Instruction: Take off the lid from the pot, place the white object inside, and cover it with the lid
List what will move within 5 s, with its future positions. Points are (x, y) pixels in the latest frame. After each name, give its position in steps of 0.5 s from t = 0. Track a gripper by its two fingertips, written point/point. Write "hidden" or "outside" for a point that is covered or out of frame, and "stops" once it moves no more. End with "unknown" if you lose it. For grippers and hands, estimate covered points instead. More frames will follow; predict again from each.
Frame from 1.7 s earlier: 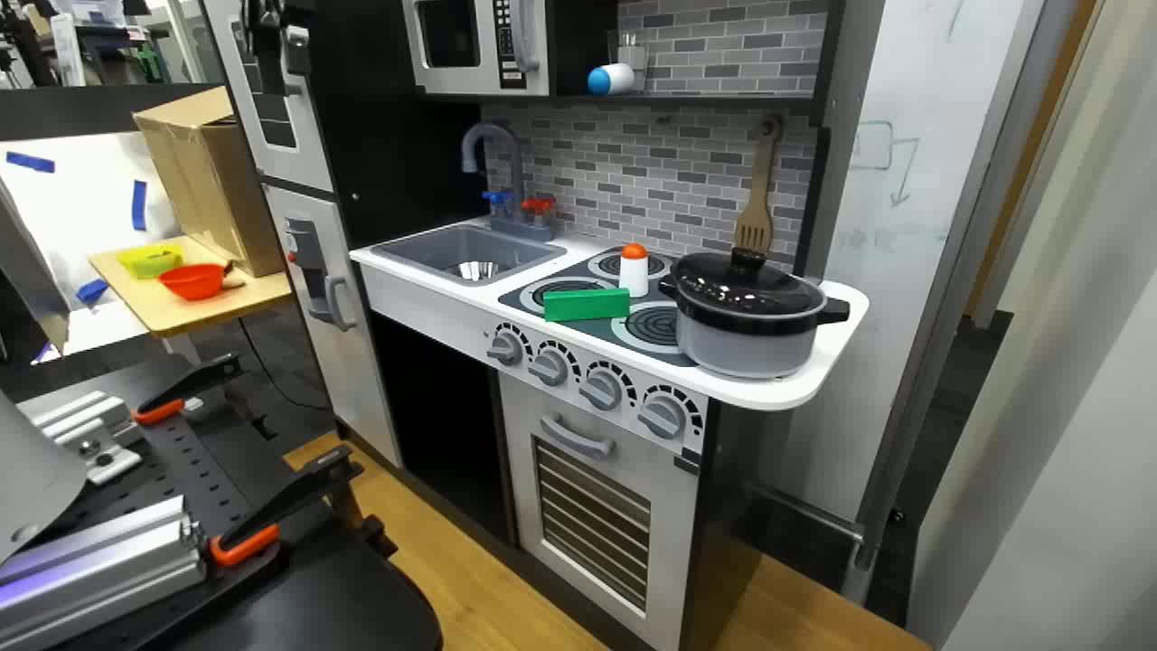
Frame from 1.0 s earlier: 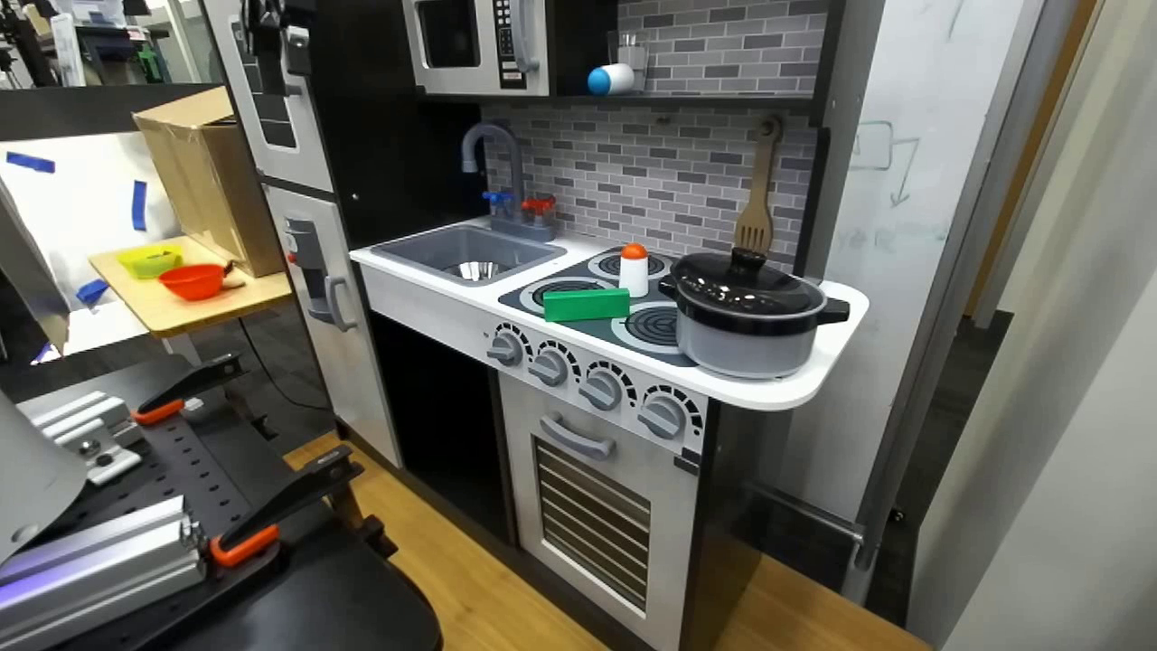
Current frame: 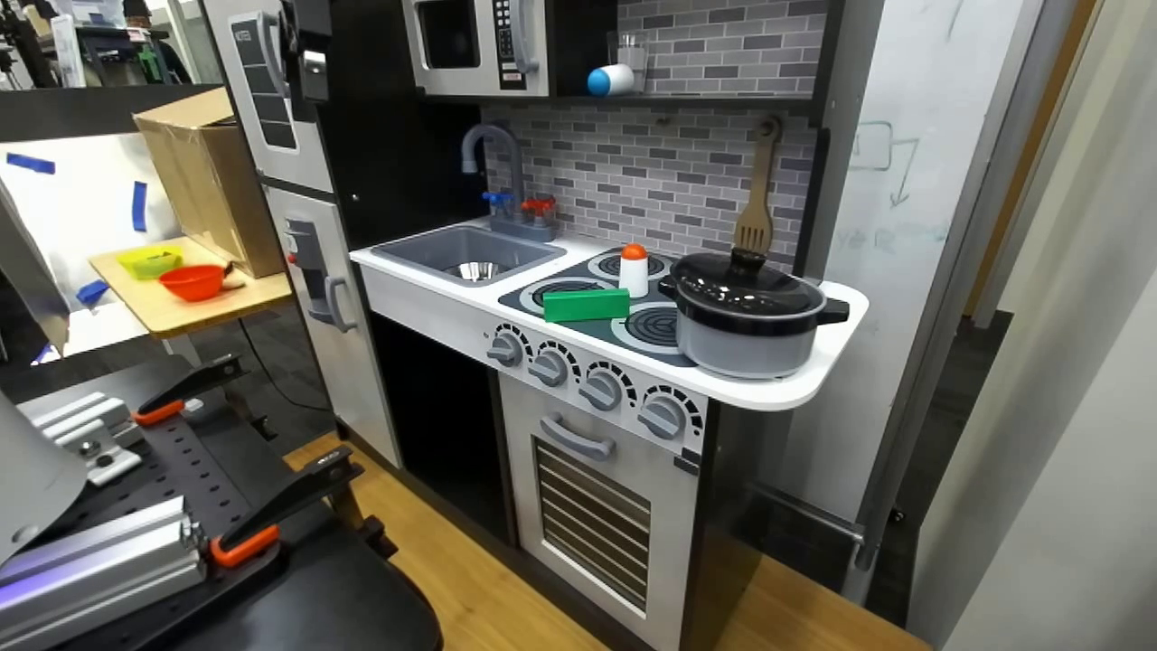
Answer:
black two-finger gripper: (304, 121)/(320, 99) (329, 107)/(350, 87) (354, 92)/(380, 74) (351, 90)/(376, 72) (352, 90)/(378, 73) (370, 103)/(398, 92) (397, 125)/(426, 121) (414, 138)/(444, 140) (458, 146)/(487, 150) (528, 149)/(554, 152) (583, 156)/(607, 157)

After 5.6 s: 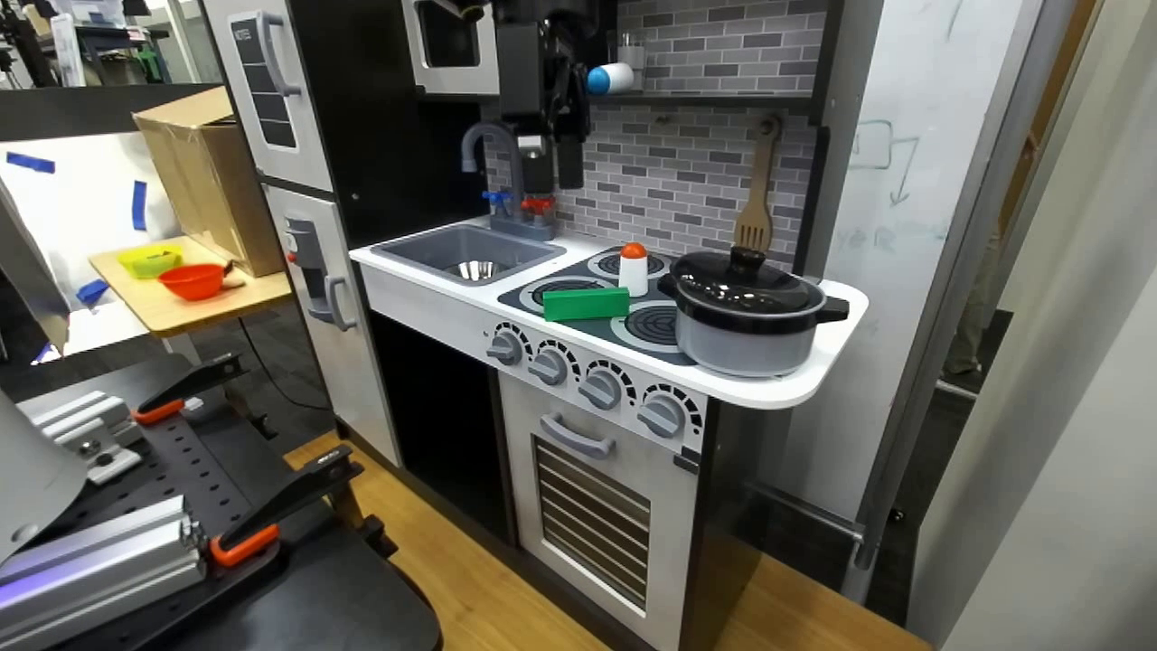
black two-finger gripper: (539, 193)/(571, 188) (571, 205)/(604, 201) (604, 217)/(636, 213) (613, 217)/(650, 211) (659, 224)/(699, 214) (707, 246)/(746, 232) (737, 249)/(769, 232) (739, 257)/(767, 238) (739, 268)/(766, 247) (743, 280)/(768, 256) (748, 278)/(764, 259)

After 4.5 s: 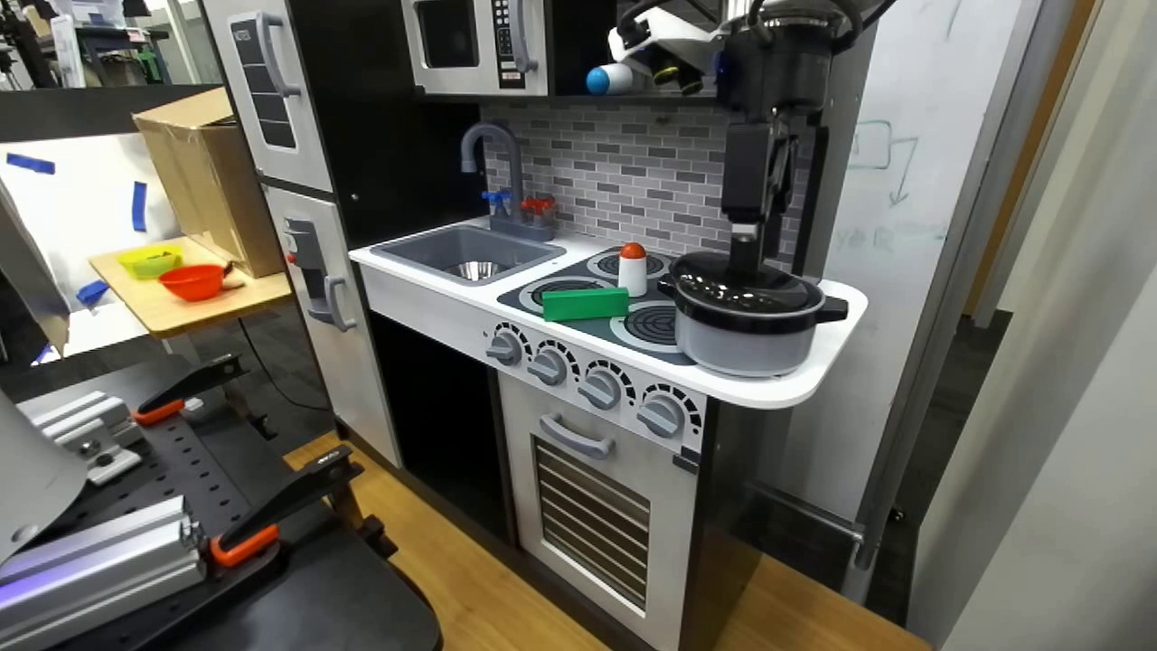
black pot lid: (745, 282) (745, 283) (745, 282) (747, 270) (682, 250) (604, 227) (539, 212) (509, 218) (514, 237) (533, 259) (534, 273)
black two-finger gripper: (743, 280)/(768, 257) (748, 278)/(763, 260) (753, 275)/(760, 261) (759, 261)/(764, 249) (697, 240)/(701, 229) (620, 216)/(624, 205) (553, 202)/(555, 191) (521, 209)/(519, 199) (527, 229)/(522, 218) (547, 251)/(539, 240) (568, 242)/(551, 231)

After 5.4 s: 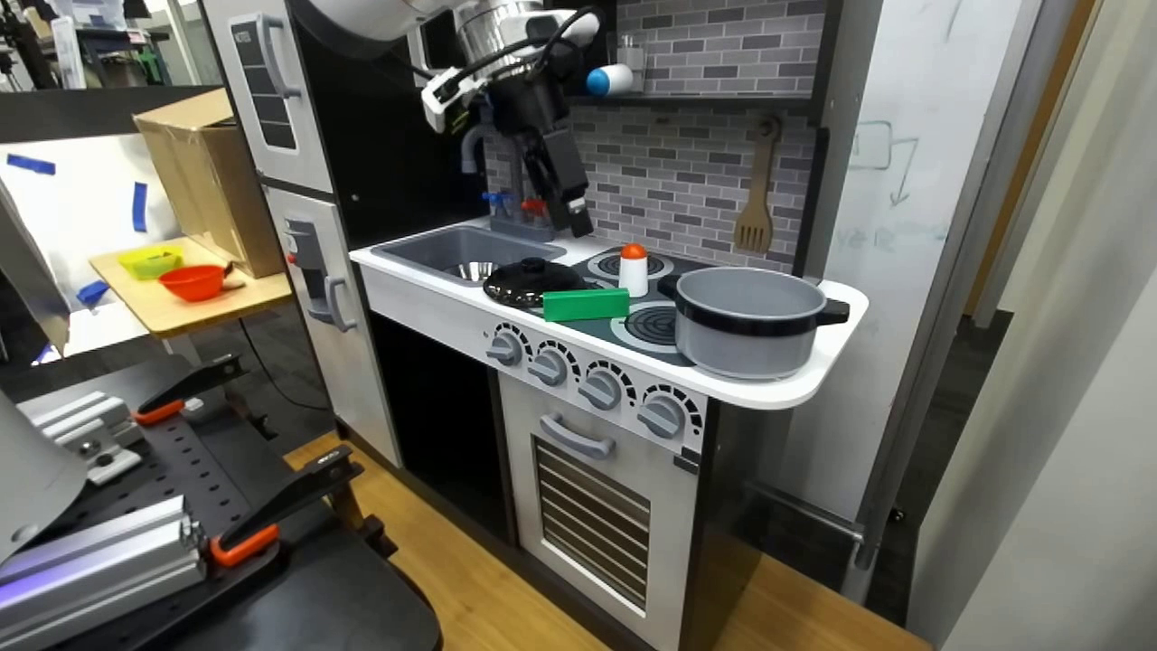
black two-finger gripper: (584, 235)/(560, 224) (588, 235)/(568, 224) (582, 234)/(564, 222) (588, 231)/(566, 217) (599, 224)/(569, 208) (628, 233)/(591, 217) (650, 251)/(612, 234) (657, 265)/(621, 247) (654, 268)/(627, 252) (654, 271)/(634, 256) (660, 257)/(640, 243)

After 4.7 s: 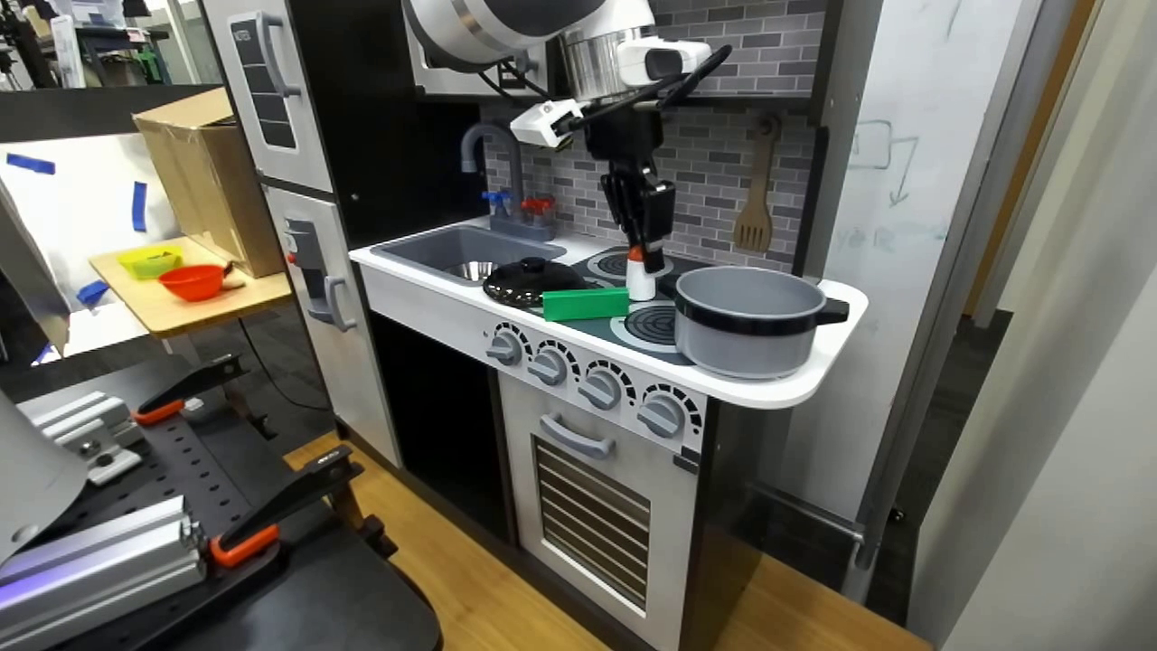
white shaker with orange cap: (640, 273) (648, 252) (654, 203) (698, 207) (721, 231) (739, 247) (744, 268) (732, 284) (739, 288) (759, 288) (761, 291)
black two-finger gripper: (654, 271)/(636, 257) (662, 248)/(642, 233) (671, 197)/(647, 183) (716, 200)/(689, 184) (739, 226)/(712, 208) (757, 243)/(731, 223) (762, 265)/(736, 245) (750, 279)/(725, 259) (757, 282)/(731, 262) (779, 279)/(750, 261) (779, 282)/(748, 264)

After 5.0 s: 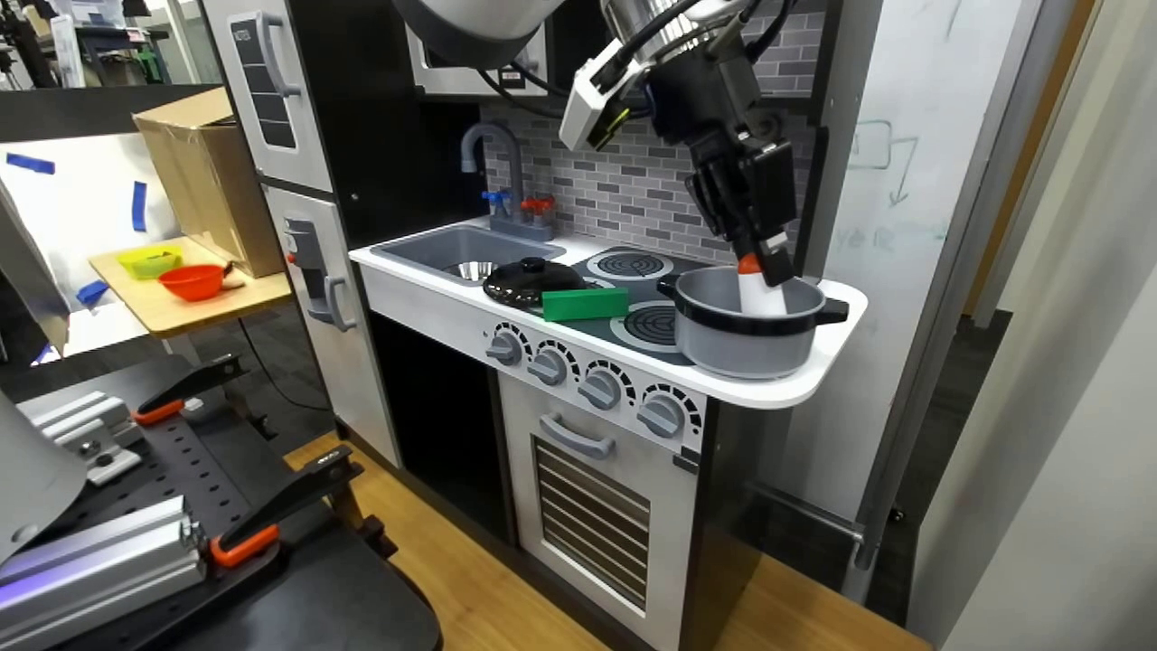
white shaker with orange cap: (761, 291) (768, 315) (772, 329) stops
black two-finger gripper: (779, 282)/(748, 264) (778, 276)/(733, 266) (735, 268)/(686, 262) (610, 253)/(573, 244) (541, 236)/(510, 223) (526, 233)/(493, 220) (528, 244)/(491, 231) (537, 260)/(495, 246) (548, 271)/(502, 259) (548, 274)/(508, 266) (541, 273)/(516, 267)

